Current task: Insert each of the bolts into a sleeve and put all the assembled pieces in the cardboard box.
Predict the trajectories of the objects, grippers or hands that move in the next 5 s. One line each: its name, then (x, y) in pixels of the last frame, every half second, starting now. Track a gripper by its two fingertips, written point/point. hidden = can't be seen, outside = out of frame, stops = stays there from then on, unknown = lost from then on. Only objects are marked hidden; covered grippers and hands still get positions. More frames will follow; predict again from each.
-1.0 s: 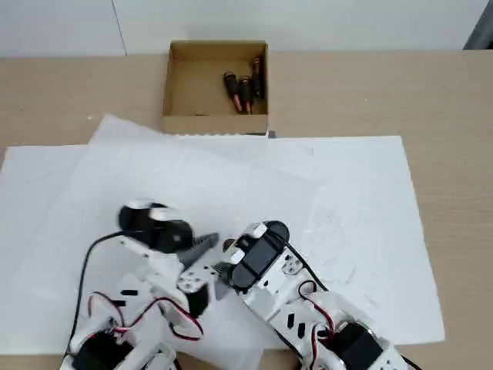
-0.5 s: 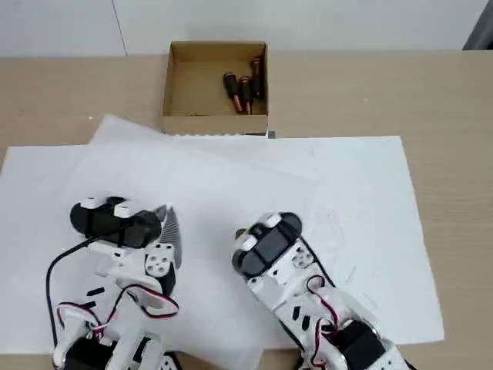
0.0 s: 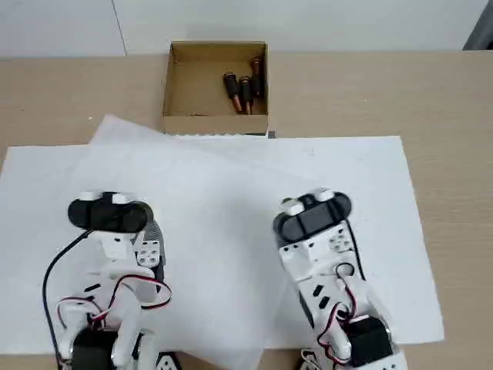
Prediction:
copper bolt with black sleeve: (289, 216) hidden hidden (321, 173) (299, 92) (267, 62) hidden hidden (198, 79) stops
left gripper: (149, 211)/(141, 211) (153, 226)/(145, 226) (140, 235)/(132, 235) stops
right gripper: (279, 223)/(297, 214) (313, 206)/(332, 203) (320, 197)/(339, 197) (308, 169)/(330, 172) (287, 93)/(309, 93) (259, 64)/(277, 62) (221, 74)/(236, 66) (209, 76)/(233, 61) (211, 66)/(236, 52) (232, 64)/(257, 51) (282, 37)/(310, 33)

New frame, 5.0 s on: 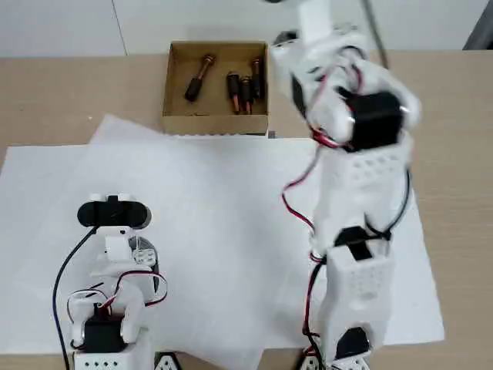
right gripper: (282, 37)/(310, 33) (316, 103)/(342, 102) (350, 170)/(374, 170) (331, 220)/(346, 220) (323, 234)/(333, 234) (320, 230)/(330, 230) stops

